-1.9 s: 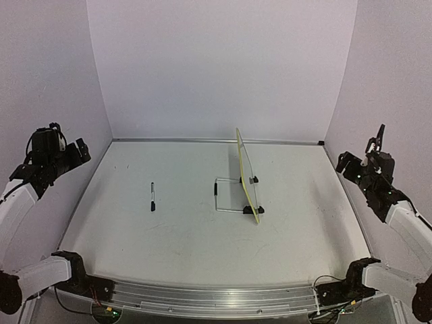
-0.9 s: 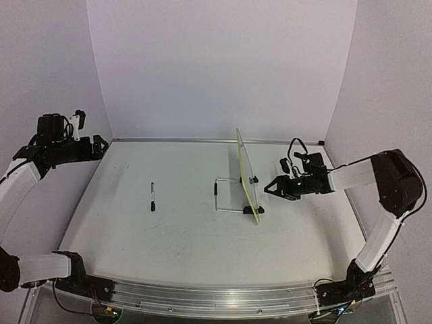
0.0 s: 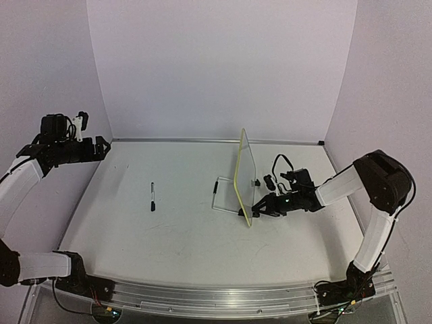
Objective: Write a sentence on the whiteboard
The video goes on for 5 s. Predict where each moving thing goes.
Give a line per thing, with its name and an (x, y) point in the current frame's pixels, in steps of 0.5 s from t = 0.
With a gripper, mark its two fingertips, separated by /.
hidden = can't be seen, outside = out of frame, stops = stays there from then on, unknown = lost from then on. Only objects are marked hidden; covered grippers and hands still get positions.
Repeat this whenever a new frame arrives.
yellow-framed whiteboard: (244, 179) (238, 184) (237, 185) (232, 186) (229, 183) stops
white marker pen: (153, 196) (153, 196) (153, 196) (153, 196) (153, 196) (153, 196) (153, 196) (153, 196) (152, 196) (151, 197) (153, 176)
dark blue marker cap: (153, 207) (153, 207) (153, 207) (153, 207) (153, 207) (153, 207) (153, 207) (153, 207) (151, 207) (150, 208) (149, 191)
left gripper: (111, 147)/(109, 145) (111, 148)/(109, 146) (111, 148)/(110, 146) (111, 148)/(110, 146) (112, 148)/(111, 146) (114, 149)/(113, 147) (134, 180)/(135, 176) (147, 201)/(149, 196) (151, 206)/(153, 201) (150, 206)/(152, 202) (150, 188)/(152, 185)
right gripper: (252, 210)/(252, 207) (235, 224)/(234, 221) (233, 229)/(232, 226) (219, 230)/(219, 227) (193, 230)/(192, 227) (182, 226)/(181, 224) (205, 220)/(205, 216) (235, 209)/(235, 205) (241, 209)/(240, 205) (241, 207)/(241, 204) (234, 181)/(233, 178)

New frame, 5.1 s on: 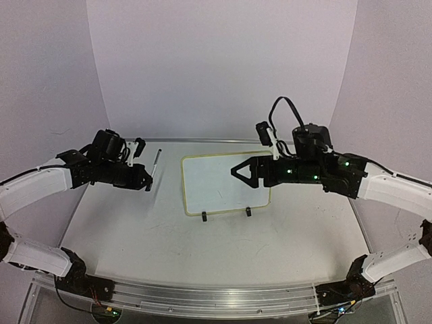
white marker pen: (154, 169) (195, 207) (213, 223) (214, 224) (214, 226) (216, 223) (221, 214) (228, 207) (242, 190) (255, 187) (251, 191)
dark blue marker cap: (149, 185) (179, 223) (195, 236) (195, 236) (195, 240) (196, 236) (200, 227) (199, 223) (190, 219) (163, 204) (161, 213)
left gripper: (151, 182)/(152, 179) (184, 220)/(185, 217) (201, 233)/(202, 230) (202, 233)/(203, 230) (201, 237)/(203, 233) (202, 235)/(204, 232) (205, 230)/(207, 226) (203, 228)/(205, 224) (194, 224)/(196, 219) (166, 205)/(167, 202) (163, 214)/(163, 211)
right gripper: (232, 173)/(231, 169) (211, 190)/(210, 186) (211, 209)/(209, 205) (207, 225)/(205, 221) (208, 230)/(206, 227) (211, 227)/(209, 224) (214, 220)/(212, 216) (222, 212)/(220, 209) (241, 192)/(239, 188) (252, 188)/(251, 185) (246, 192)/(246, 189)

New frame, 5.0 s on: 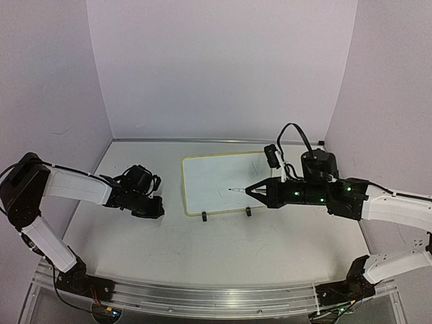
white marker pen: (251, 191) (252, 190) (246, 186) (217, 171) (205, 168) (206, 166) (206, 167) (205, 168) (205, 169) (203, 173) (205, 177)
left gripper: (163, 214)/(163, 211) (165, 214)/(167, 210) (167, 198)/(169, 191) (179, 166)/(180, 161) (183, 167)/(184, 163) (184, 168)/(185, 164) stops
right gripper: (246, 192)/(246, 189) (247, 192)/(247, 188) (241, 187)/(241, 184) (212, 171)/(212, 168) (202, 169)/(202, 165) (202, 166)/(202, 163) (201, 167)/(202, 164) (201, 169)/(201, 165) (200, 170)/(201, 166) (199, 173)/(200, 170) (201, 178)/(202, 175)

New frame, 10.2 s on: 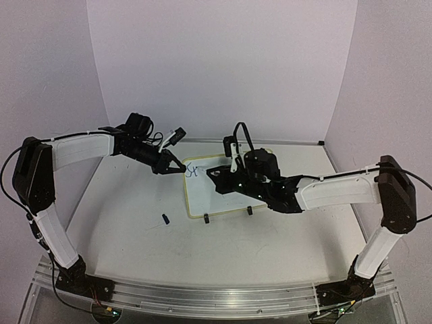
white marker pen: (211, 172) (210, 172) (212, 176) (212, 177) (216, 176) (218, 175) stops
right gripper: (206, 173)/(207, 169) (206, 173)/(206, 169) (208, 177)/(208, 174) (208, 177)/(209, 174) (212, 176)/(212, 173) (214, 175)/(214, 172) stops

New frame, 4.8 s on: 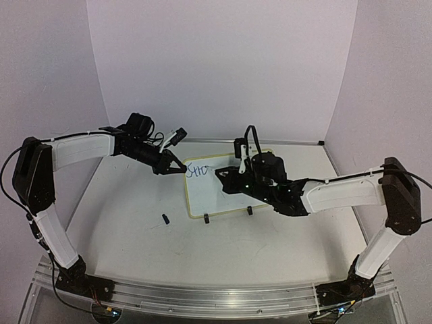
white marker pen: (219, 172) (220, 173) (221, 174) (222, 169) (221, 171) (222, 172) (222, 175) (223, 175) (224, 172) (226, 173) (227, 174)
right gripper: (215, 173)/(215, 169) (215, 173)/(216, 171) (216, 174)/(217, 171) (218, 170)/(218, 167) (217, 172)/(217, 168) (217, 173)/(218, 170) (218, 176)/(219, 173) (218, 175)/(219, 172) (219, 172)/(220, 169) (221, 174)/(222, 171) (223, 175)/(224, 171)

